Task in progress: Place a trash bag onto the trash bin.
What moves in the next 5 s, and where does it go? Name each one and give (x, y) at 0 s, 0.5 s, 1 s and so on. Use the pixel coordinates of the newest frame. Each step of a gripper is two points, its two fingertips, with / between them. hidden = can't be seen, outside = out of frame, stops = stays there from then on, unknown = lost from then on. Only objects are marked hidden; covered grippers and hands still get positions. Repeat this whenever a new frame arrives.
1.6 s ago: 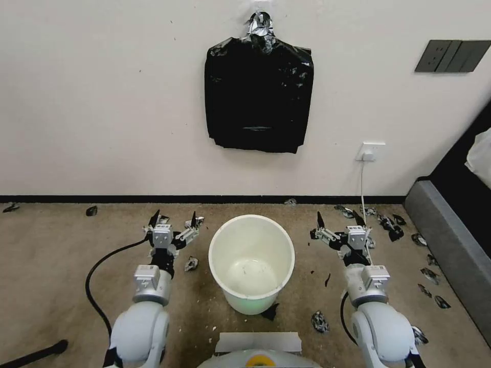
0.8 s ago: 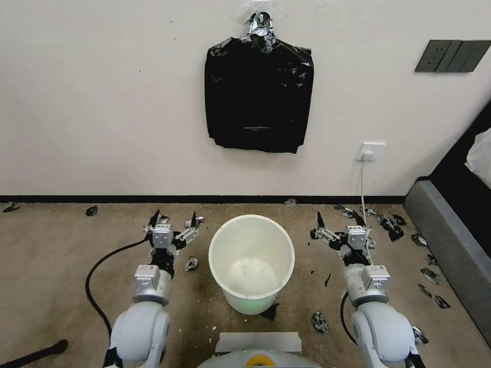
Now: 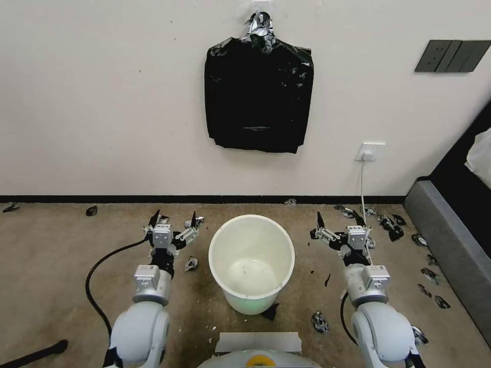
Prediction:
robot's left gripper: (160, 213)/(195, 214) (155, 215)/(192, 214) (133, 215)/(179, 209) (143, 218)/(187, 216) (140, 222)/(183, 220) (130, 220)/(175, 216) (124, 220)/(169, 215) stops
robot's right gripper: (354, 213)/(319, 213) (365, 214)/(326, 214) (391, 222)/(345, 218) (349, 190)/(313, 190) (309, 123)/(282, 119) (285, 78)/(260, 66) (272, 54)/(248, 36) (263, 42)/(240, 22) (268, 46)/(250, 24) (259, 35)/(250, 16) (262, 34)/(259, 27)

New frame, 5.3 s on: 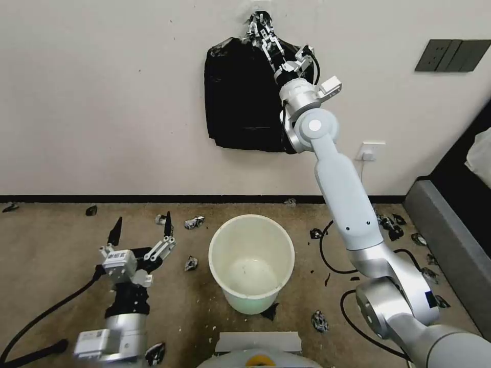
robot's left gripper: (123, 221)/(169, 215) (123, 220)/(169, 215) (123, 221)/(169, 215) (124, 221)/(169, 215) (125, 218)/(171, 212) (126, 216)/(172, 209) (128, 214)/(175, 208) (130, 214)/(176, 209) (132, 214)/(178, 208) (133, 213)/(179, 207) (136, 210)/(181, 206)
robot's right gripper: (265, 39)/(259, 23) (262, 30)/(259, 22) (263, 27)/(263, 27) (252, 48)/(252, 48) (245, 97)/(245, 97) (238, 126)/(238, 126) (234, 152)/(234, 152) (233, 176)/(233, 176) (232, 183)/(232, 183) stops

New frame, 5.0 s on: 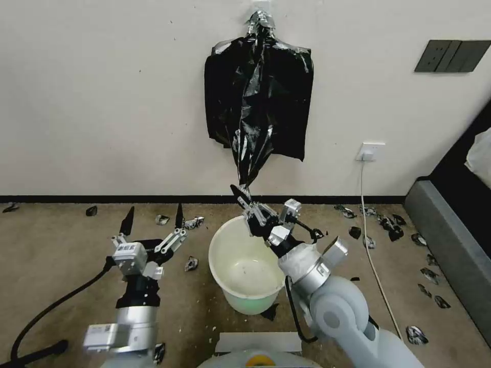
robot's left gripper: (136, 210)/(181, 206) (139, 181)/(186, 183) (165, 108)/(210, 132) (213, 93)/(240, 128) (240, 102)/(247, 144) (255, 110)/(249, 148) (245, 124)/(241, 148) (239, 127)/(239, 131) (247, 102)/(247, 103) (238, 82)/(238, 82) (230, 85)/(230, 85)
robot's right gripper: (234, 186)/(234, 186) (255, 157)/(255, 157) (237, 155)/(237, 155) (241, 153)/(240, 153) (250, 153)/(249, 153) (273, 152)/(273, 152) (273, 147)/(273, 147) (273, 143)/(273, 143) (272, 142)/(272, 142) (273, 141)/(273, 141) (278, 143)/(267, 140)

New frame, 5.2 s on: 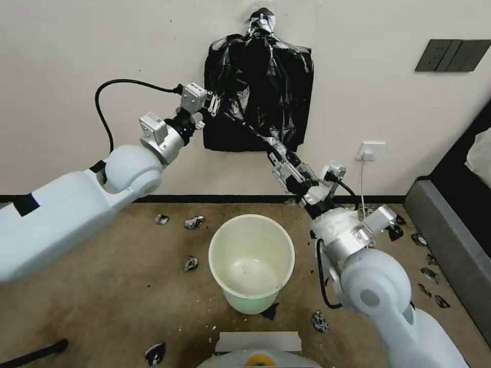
robot's left gripper: (229, 84)/(229, 84) (223, 84)/(223, 85) (220, 87)/(220, 87) (202, 92)/(202, 92) (205, 93)/(205, 93) (207, 89)/(207, 89) (204, 94)/(204, 95) (192, 95)/(213, 104) (201, 102)/(234, 118) (217, 97)/(252, 112) (234, 94)/(266, 116)
robot's right gripper: (285, 149)/(267, 145) (322, 133)/(285, 140) (294, 101)/(257, 122) (276, 103)/(245, 128) (280, 115)/(260, 133) (282, 123)/(278, 127) (286, 105)/(286, 105) (289, 75)/(289, 75) (298, 81)/(298, 81) (290, 80)/(290, 80) (293, 80)/(292, 80)

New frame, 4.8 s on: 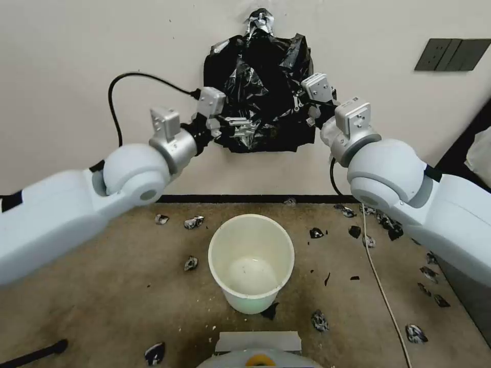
black plastic trash bag: (263, 94) (262, 94) (262, 94) (263, 98) (264, 103) (265, 107) (265, 139) (265, 176) (262, 185) (259, 194) (260, 212)
robot's left gripper: (230, 94)/(264, 114) (240, 99)/(267, 121) (229, 107)/(239, 115) (220, 101)/(221, 101) (221, 98)/(221, 98) (232, 110)/(232, 110) (226, 141)/(226, 141) (232, 143)/(233, 143) (245, 145)/(245, 145) (224, 136)/(224, 136) (245, 173)/(245, 173)
robot's right gripper: (291, 79)/(291, 80) (291, 80)/(291, 80) (290, 82)/(290, 82) (289, 85)/(289, 85) (304, 106)/(304, 106) (320, 132)/(320, 132) (319, 162)/(319, 162) (328, 168)/(328, 168) (326, 161)/(326, 161) (312, 174)/(312, 174) (320, 191)/(320, 191)

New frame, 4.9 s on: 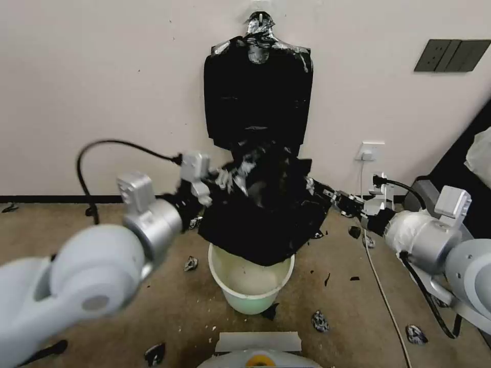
black plastic trash bag: (260, 209) (259, 225) (255, 241) (255, 247) (253, 262) (254, 271) (255, 272) (254, 271) stops
robot's left gripper: (241, 163)/(241, 163) (231, 211)/(231, 211) (214, 242)/(214, 242) (211, 258)/(211, 258) (203, 285)/(204, 285) (200, 298)/(200, 298) (200, 282)/(200, 282) (193, 280)/(202, 281) (178, 284)/(206, 288) (168, 279)/(203, 288) (162, 268)/(199, 279)
robot's right gripper: (317, 186)/(317, 186) (301, 223)/(301, 223) (292, 260)/(292, 260) (304, 264)/(304, 264) (301, 287)/(301, 287) (297, 296)/(297, 296) (296, 287)/(296, 287) (299, 286)/(293, 284) (310, 296)/(286, 290) (321, 301)/(288, 294) (327, 283)/(292, 284)

